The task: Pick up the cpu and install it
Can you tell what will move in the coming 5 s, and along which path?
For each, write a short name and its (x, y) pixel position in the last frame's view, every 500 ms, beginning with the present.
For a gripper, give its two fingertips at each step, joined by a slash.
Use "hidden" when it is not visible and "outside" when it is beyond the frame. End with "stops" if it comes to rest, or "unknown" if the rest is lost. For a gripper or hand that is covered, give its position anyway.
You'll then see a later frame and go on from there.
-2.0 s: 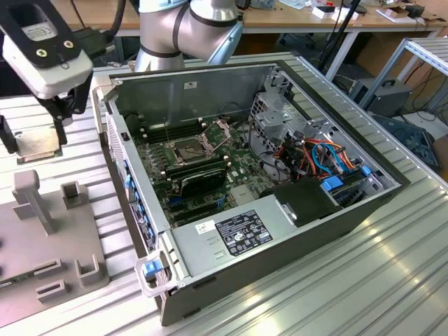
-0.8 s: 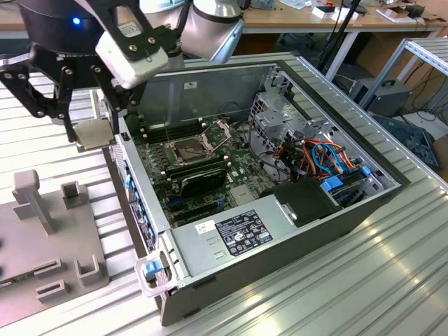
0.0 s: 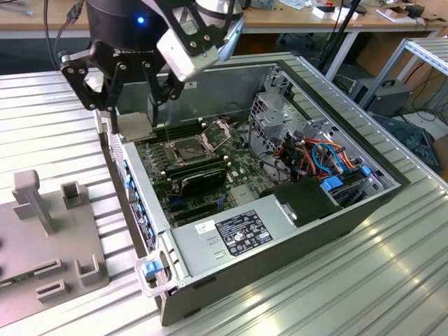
square silver CPU chip: (135, 127) (154, 124) (172, 120) (188, 117) (196, 116) (203, 115) (211, 113) (218, 112) (219, 112) (221, 111) (224, 111)
gripper: (149, 124)/(116, 130) (168, 121)/(137, 126) (184, 117)/(155, 122) (201, 114)/(172, 119) (213, 112)/(186, 117) (224, 110)/(198, 114) (227, 110)/(201, 114) (227, 109)/(202, 114) (228, 109)/(203, 113) (229, 109)/(204, 113) (233, 108)/(208, 112)

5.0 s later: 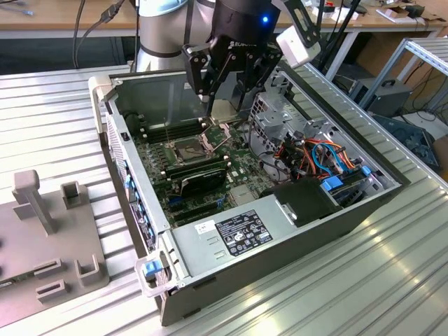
square silver CPU chip: (224, 111) (230, 110) (235, 109) (241, 108) (247, 107) (254, 105) (261, 104) (265, 104) (266, 103) stops
gripper: (233, 108)/(208, 112) (238, 108)/(213, 112) (246, 106)/(222, 110) (249, 106)/(225, 109) (249, 105)/(226, 109) (257, 104)/(234, 108) (266, 102)/(244, 106) (272, 101)/(251, 104) stops

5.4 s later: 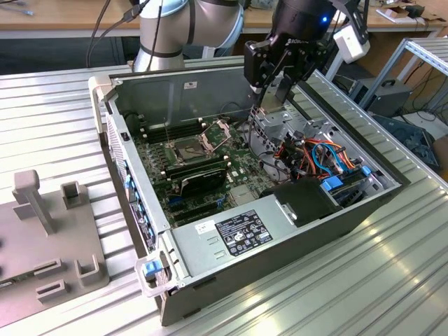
square silver CPU chip: (270, 103) (268, 104) (265, 107) (256, 113) (251, 116) (248, 118) (246, 121) (243, 123) (241, 125) stops
gripper: (277, 100)/(256, 103) (278, 100)/(257, 104) (271, 104)/(250, 107) (262, 110)/(240, 114) (258, 114)/(236, 118) (255, 118)/(233, 122) (251, 121)/(230, 125) stops

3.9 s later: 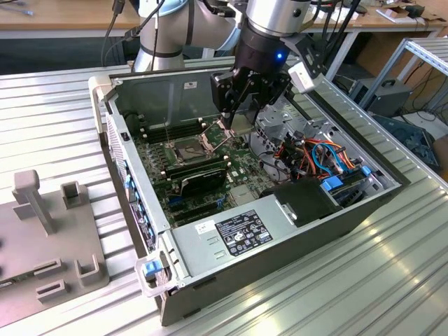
square silver CPU chip: (241, 125) (240, 125) (239, 125) (239, 126) (237, 126) (234, 127) (231, 127) (229, 127) stops
gripper: (248, 122)/(227, 126) (248, 122)/(227, 125) (248, 122)/(227, 126) (246, 123)/(226, 127) (245, 125)/(224, 129) (243, 126)/(223, 130) (237, 126)/(217, 130) stops

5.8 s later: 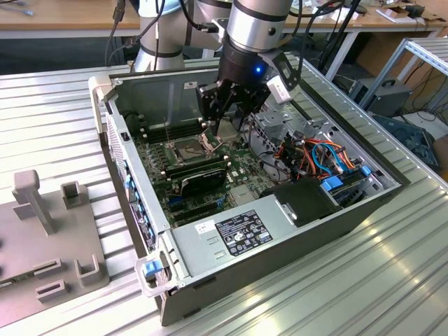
square silver CPU chip: (227, 130) (227, 131) (227, 131) (227, 131) (223, 131) (220, 132) (215, 132) (212, 133) (211, 133) (208, 133) (206, 133)
gripper: (234, 128)/(214, 132) (234, 129)/(214, 133) (234, 129)/(214, 133) (234, 129)/(214, 133) (232, 129)/(212, 133) (228, 128)/(208, 132) (223, 129)/(203, 133) (219, 130)/(200, 134) (219, 130)/(200, 134) (217, 130)/(198, 134) (213, 130)/(194, 133)

